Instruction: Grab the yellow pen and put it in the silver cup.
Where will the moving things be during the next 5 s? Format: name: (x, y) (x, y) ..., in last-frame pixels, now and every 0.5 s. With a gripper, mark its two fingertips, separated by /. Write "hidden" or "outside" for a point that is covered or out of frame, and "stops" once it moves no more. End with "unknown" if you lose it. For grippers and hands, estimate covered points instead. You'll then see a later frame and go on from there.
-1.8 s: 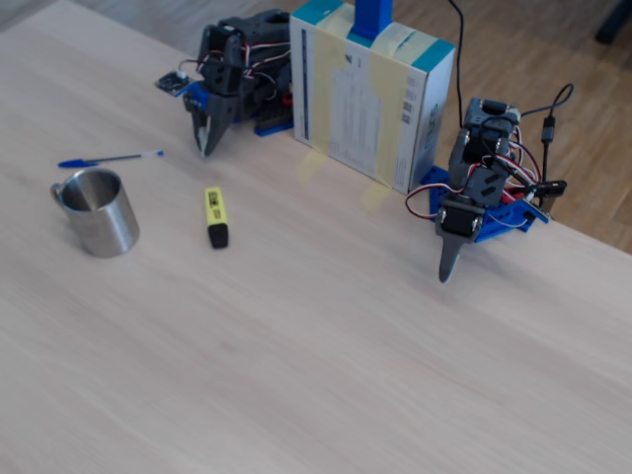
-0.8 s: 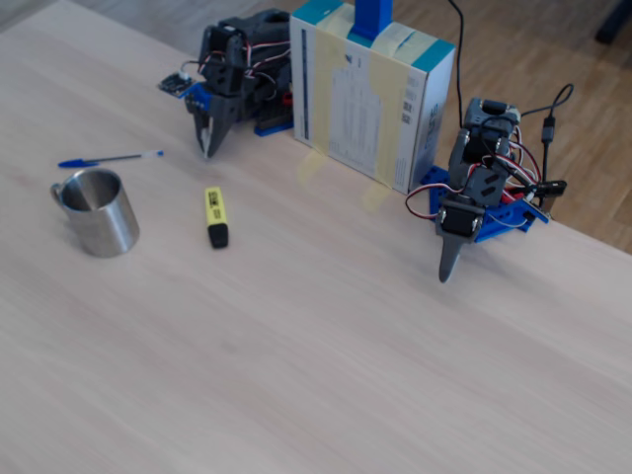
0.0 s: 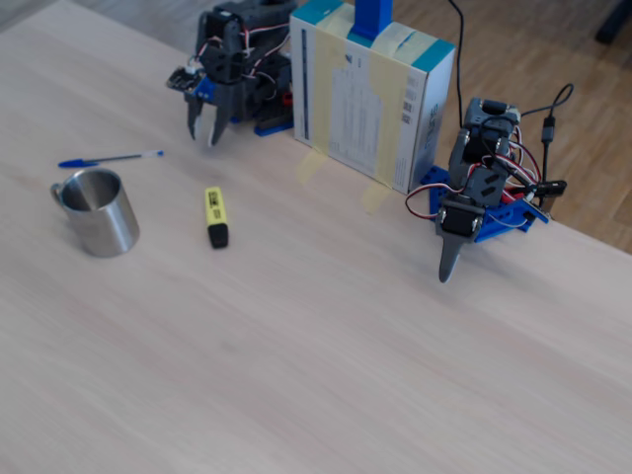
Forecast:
gripper: (202, 154)/(199, 149) (203, 148)/(196, 141) (198, 154)/(189, 147) (199, 167)/(188, 160) (210, 182)/(197, 176) (215, 196)/(200, 190) (219, 211)/(204, 206) (229, 221)/(213, 216) (230, 234)/(216, 229) (229, 237)/(215, 232) (230, 237)/(220, 233)

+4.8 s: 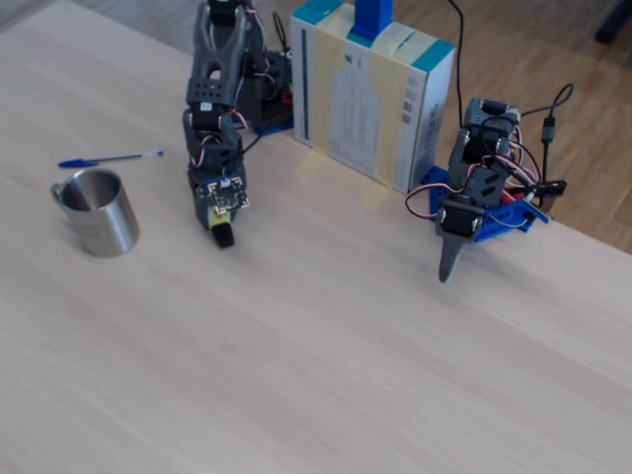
yellow highlighter pen: (219, 217) (222, 212) (225, 207) (223, 207) (214, 177) (207, 135) (208, 125) (207, 121) (202, 125) (197, 128) (160, 122)
gripper: (229, 237)/(219, 233) (230, 237)/(220, 233) (233, 224)/(222, 221) (232, 223)/(220, 221) (227, 190)/(215, 191) (219, 140)/(206, 142) (217, 115)/(204, 119) (216, 112)/(206, 119) (216, 110)/(207, 119) (201, 118)/(193, 126) (161, 113)/(154, 120)

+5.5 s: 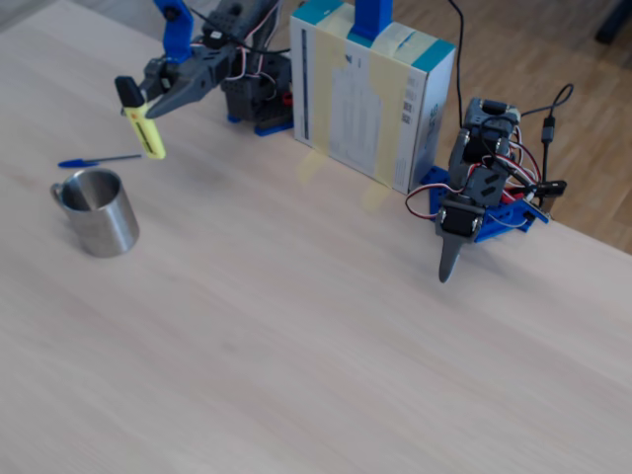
yellow highlighter pen: (140, 118) (124, 115) (112, 123) (101, 136) (90, 144) (79, 152) (74, 162) (73, 173) (75, 178) (78, 182) (81, 187)
gripper: (138, 108)/(132, 115) (118, 102)/(112, 108) (104, 121)/(99, 125) (92, 129)/(88, 133) (77, 133)/(73, 135) (67, 151)/(64, 153) (64, 164)/(61, 166) (62, 174)/(59, 175) (66, 186)/(63, 187) (69, 192)/(66, 193) (71, 194)/(69, 195)

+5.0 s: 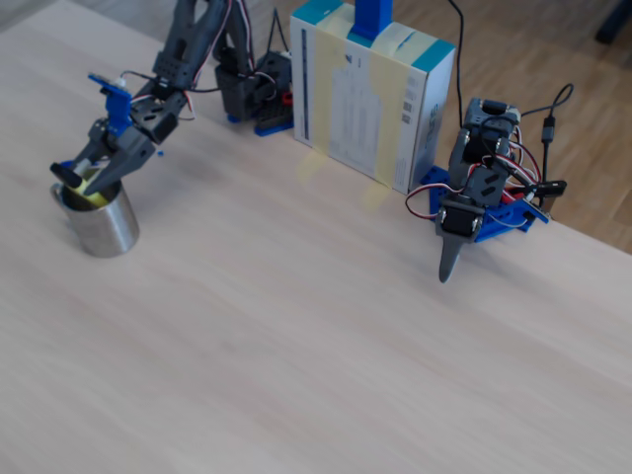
yellow highlighter pen: (81, 187) (83, 190) (86, 195) stops
gripper: (71, 194)/(69, 195) (81, 200)/(77, 201) (85, 185)/(74, 190) (93, 147)/(78, 155) (109, 118)/(93, 127) (117, 106)/(104, 115) (127, 110)/(116, 119) (139, 123)/(130, 132) (158, 153)/(155, 156) (178, 165)/(177, 163) (194, 166)/(194, 165)

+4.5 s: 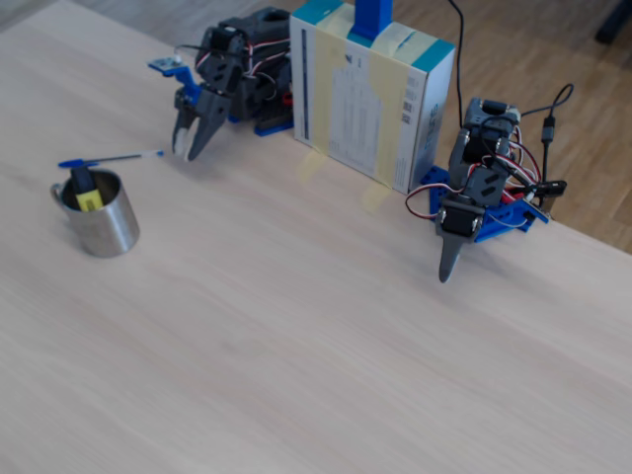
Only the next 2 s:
gripper: (178, 165)/(177, 163) (194, 166)/(194, 165) (199, 164)/(199, 163) stops

